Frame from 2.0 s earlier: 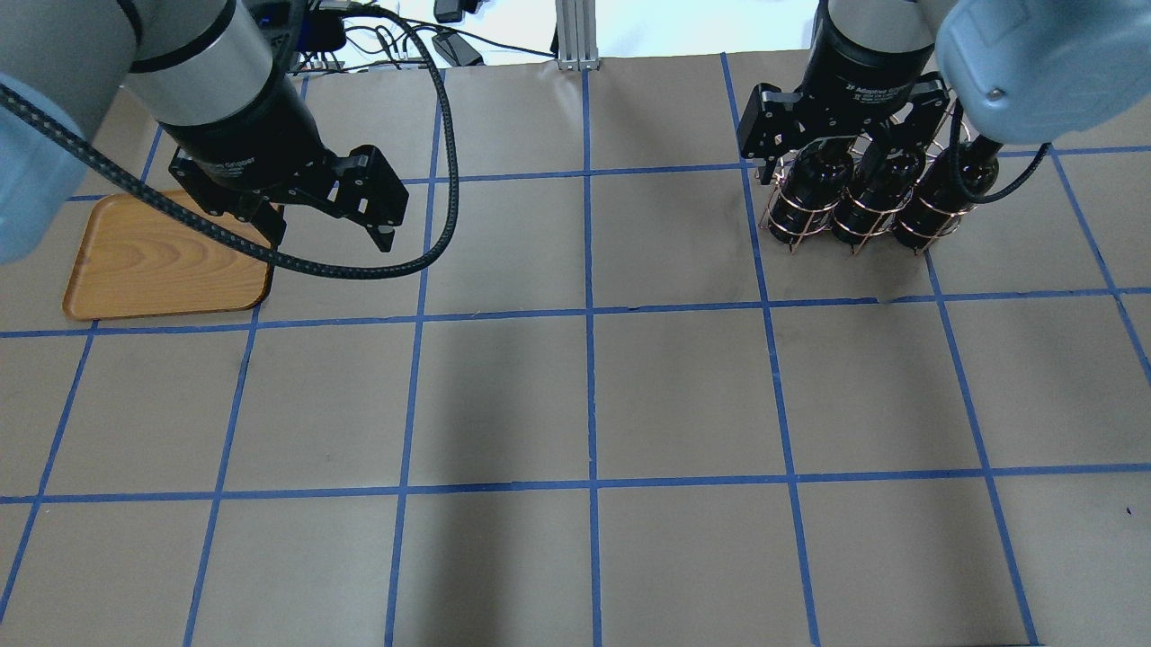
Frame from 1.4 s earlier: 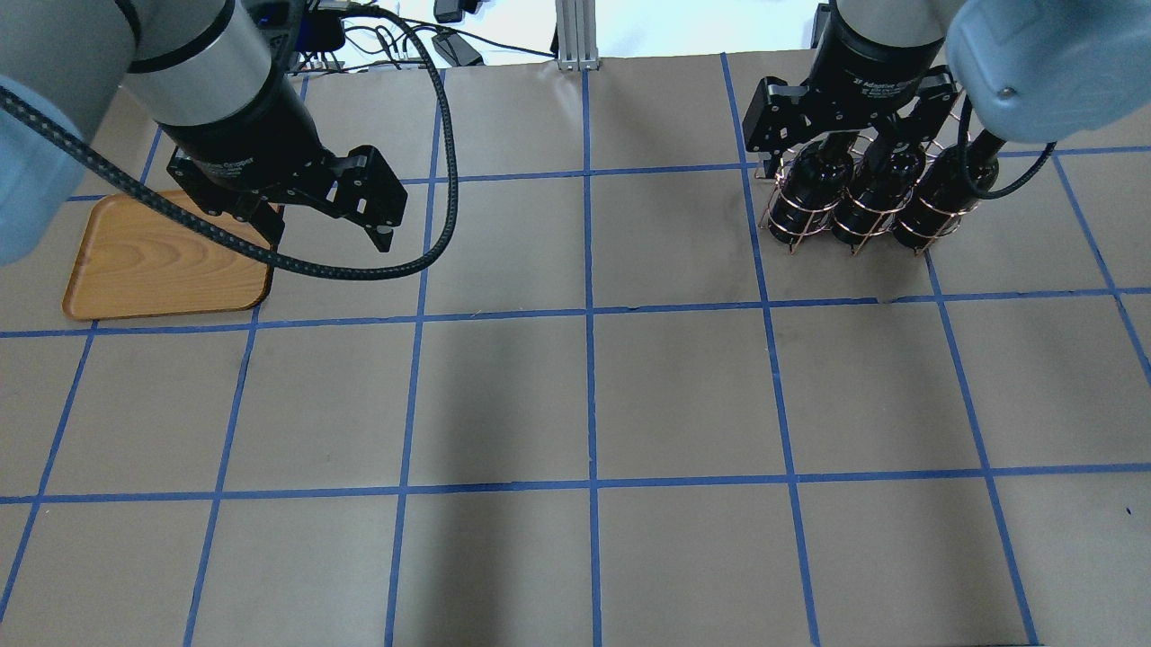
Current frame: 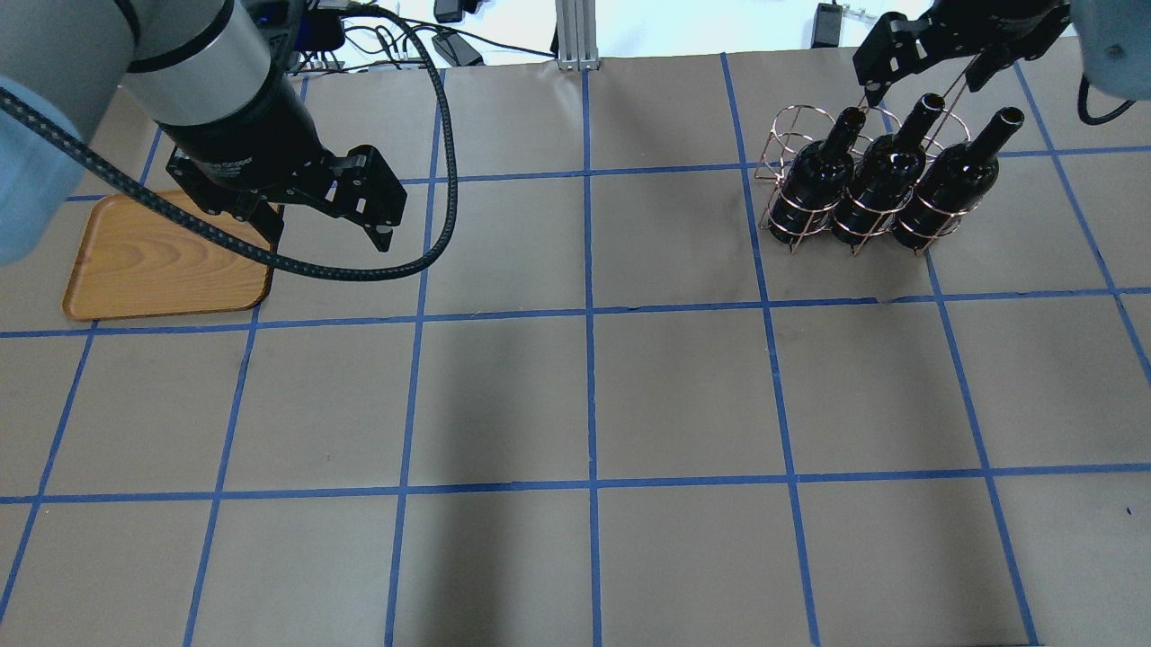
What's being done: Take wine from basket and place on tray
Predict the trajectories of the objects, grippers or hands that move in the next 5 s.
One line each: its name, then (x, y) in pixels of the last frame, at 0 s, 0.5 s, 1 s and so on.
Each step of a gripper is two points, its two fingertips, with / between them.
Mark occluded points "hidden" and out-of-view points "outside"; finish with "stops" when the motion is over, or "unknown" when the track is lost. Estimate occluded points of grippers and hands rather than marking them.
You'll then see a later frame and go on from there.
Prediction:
dark wine bottle: (885, 178) (885, 178) (885, 178) (885, 178) (885, 178) (886, 175) (900, 158) (925, 156) (918, 166) (780, 195) (655, 247)
robot's right gripper: (875, 96)/(969, 82) (900, 102)/(978, 93) (896, 115)/(955, 110) (898, 121)/(952, 116) (910, 124)/(937, 121) (912, 120)/(940, 118) (926, 96)/(955, 94) (968, 82)/(1002, 79) (960, 97)/(997, 95) (792, 132)/(827, 135) (628, 194)/(660, 199)

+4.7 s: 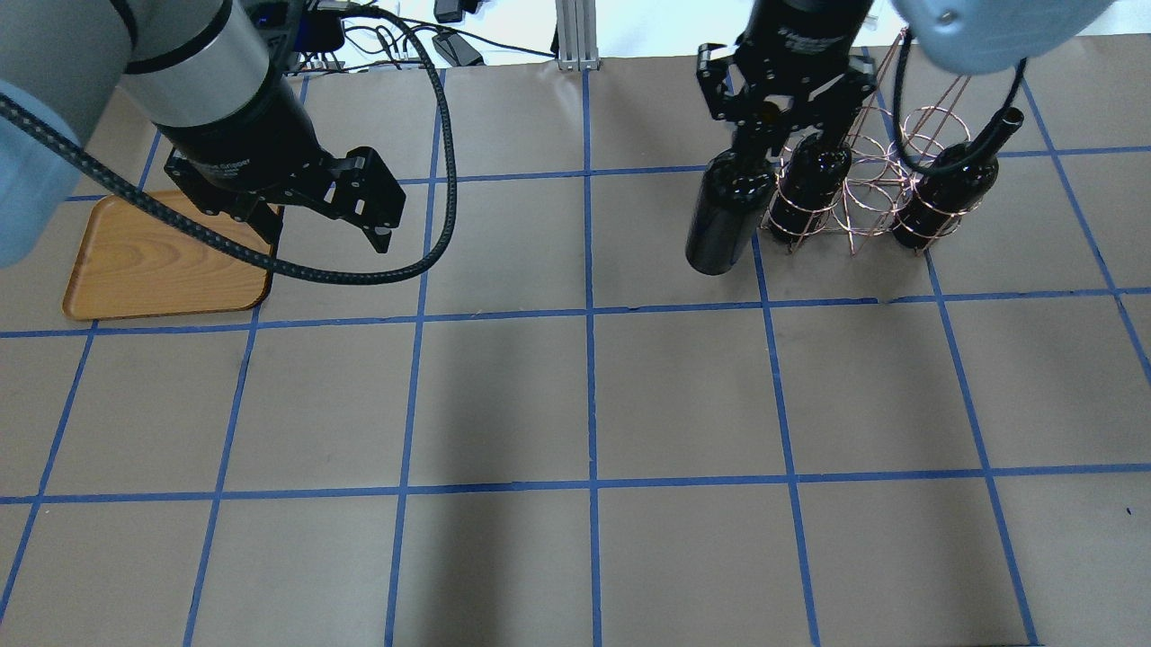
dark wine bottle: (732, 205) (620, 266) (536, 316) (513, 340) (504, 349) stops
robot's left gripper: (285, 238)/(384, 244) (284, 238)/(383, 244) (282, 237)/(381, 243) (282, 237)/(381, 243) (282, 238)/(382, 244) (283, 237)/(382, 243) (291, 235)/(391, 232) (392, 226)/(489, 214) (471, 235)/(564, 226) (430, 238)/(517, 229) (441, 285)/(519, 275)
robot's right gripper: (735, 146)/(769, 149) (592, 220)/(623, 226) (506, 287)/(534, 295) (486, 313)/(513, 321) (483, 312)/(521, 324) (474, 283)/(554, 303) (542, 227)/(623, 244) (662, 169)/(748, 179) (758, 149)/(850, 152) (766, 151)/(858, 148) (766, 151)/(858, 146)

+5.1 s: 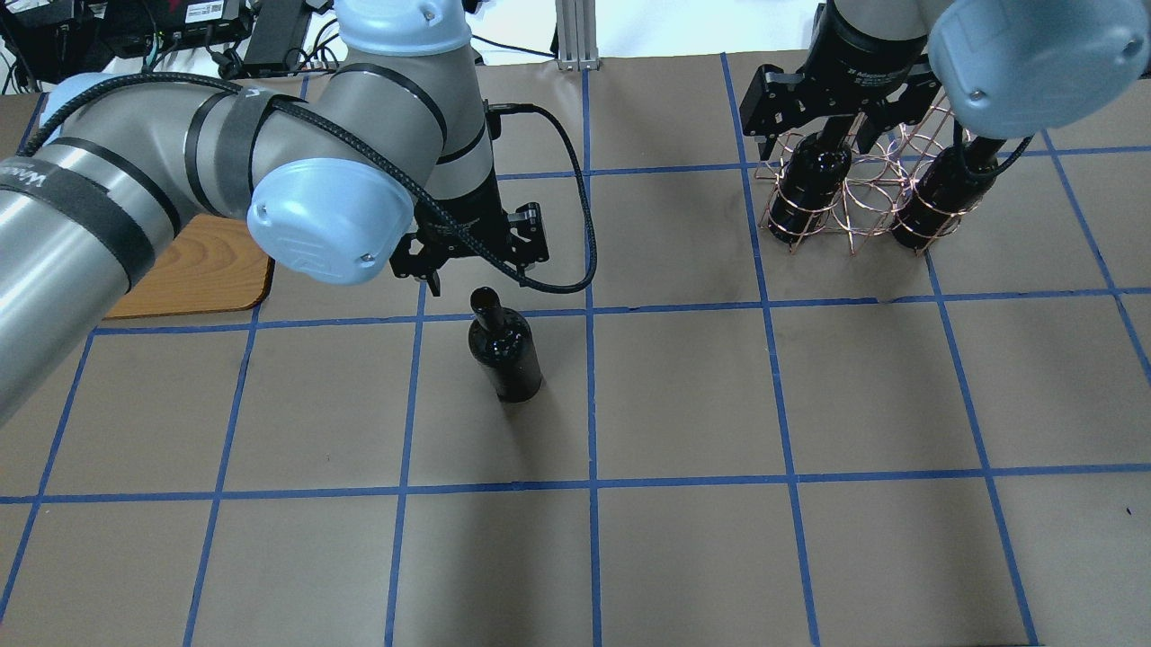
robot's left gripper: (443, 288)/(520, 278) (458, 311)/(534, 300) (464, 321)/(530, 311) (476, 332)/(513, 327) (483, 328)/(508, 324) (483, 327)/(508, 324) (487, 321)/(506, 318) (479, 310)/(518, 304) (465, 287)/(524, 277) (465, 293)/(517, 285) (473, 301)/(511, 295)

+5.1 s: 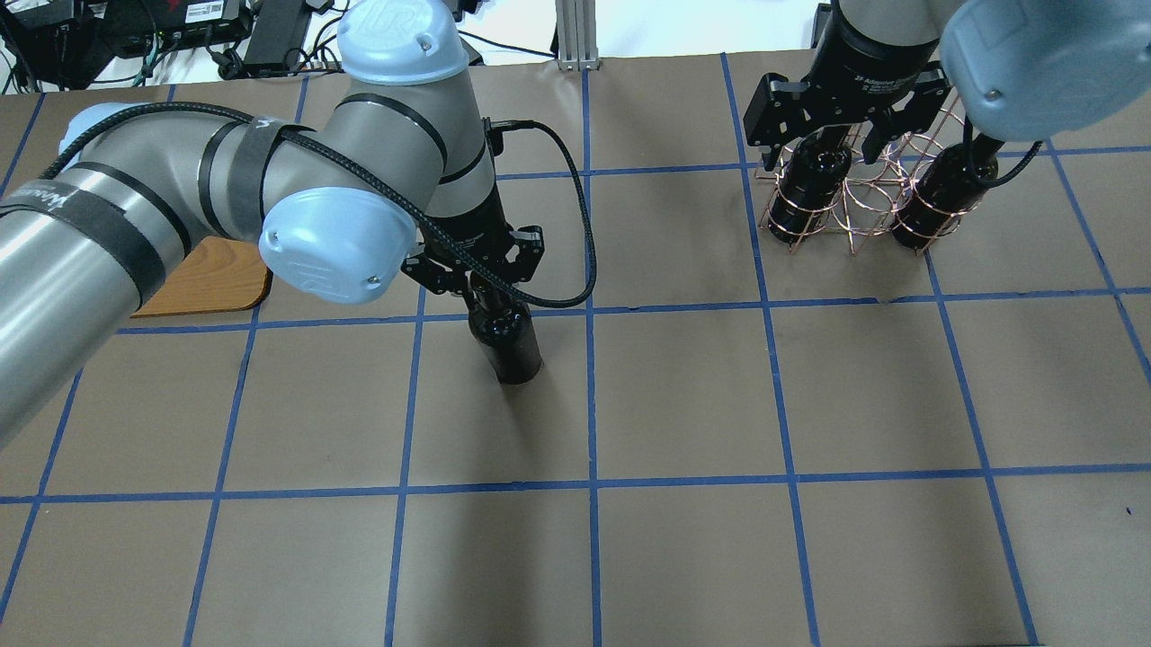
dark wine bottle: (504, 332) (496, 318) (388, 287) (266, 253) (143, 220) (99, 213) (84, 215) (91, 215) stops
robot's left gripper: (474, 302)/(509, 296) (470, 289)/(498, 285) (382, 235)/(410, 231) (177, 195)/(206, 194) (62, 176)/(89, 178) (19, 172)/(43, 175) (21, 182)/(44, 184) (24, 188)/(47, 189) outside/(45, 190) outside/(16, 163) (61, 130)/(135, 136)

